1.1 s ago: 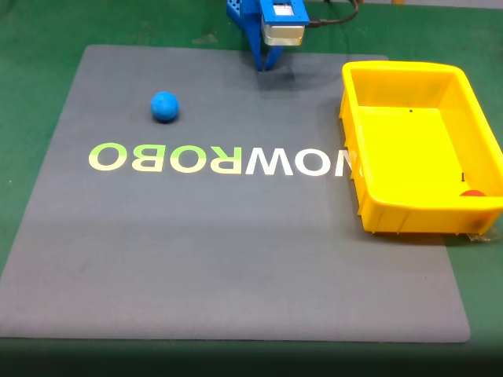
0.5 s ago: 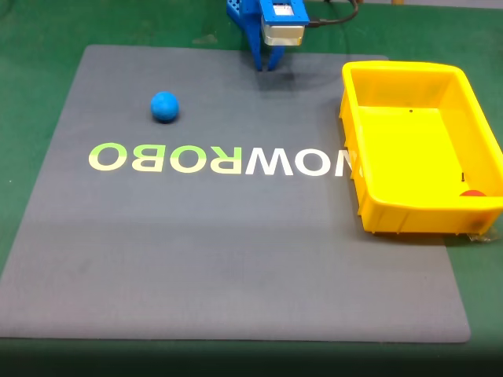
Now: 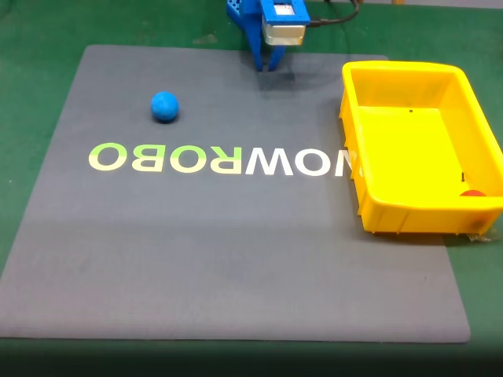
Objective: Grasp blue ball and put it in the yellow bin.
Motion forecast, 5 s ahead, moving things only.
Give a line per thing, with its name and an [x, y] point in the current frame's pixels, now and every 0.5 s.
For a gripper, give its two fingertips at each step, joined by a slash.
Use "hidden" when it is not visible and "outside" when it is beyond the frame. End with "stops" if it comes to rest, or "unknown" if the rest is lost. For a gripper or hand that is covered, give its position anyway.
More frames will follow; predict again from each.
blue ball: [164, 106] [164, 106] [164, 106] [164, 106] [164, 106] [163, 106] [163, 102] [181, 84] [280, 57] [400, 41] [398, 86]
blue gripper: [260, 71]/[270, 70] [241, 68]/[285, 70] [186, 51]/[237, 63] [158, 71]/[209, 84] [141, 95]/[192, 106] [141, 112]/[184, 121] [150, 111]/[174, 118] [166, 95]/[194, 102] [268, 70]/[294, 73] [395, 49]/[422, 43] [403, 59]/[443, 41]

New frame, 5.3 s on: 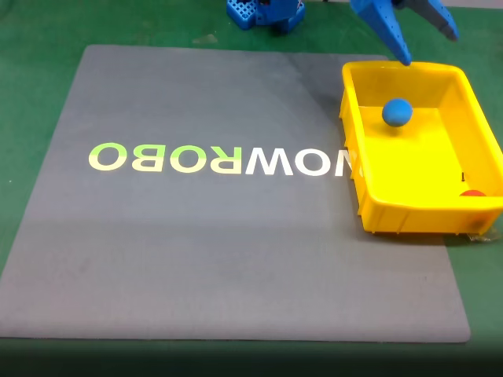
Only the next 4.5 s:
blue ball: [397, 112] [430, 138] [450, 160] [457, 168] stops
blue gripper: [408, 64]/[456, 39] [390, 65]/[443, 39] [307, 68]/[330, 59] [262, 69]/[270, 69] [255, 70]/[262, 69] stops

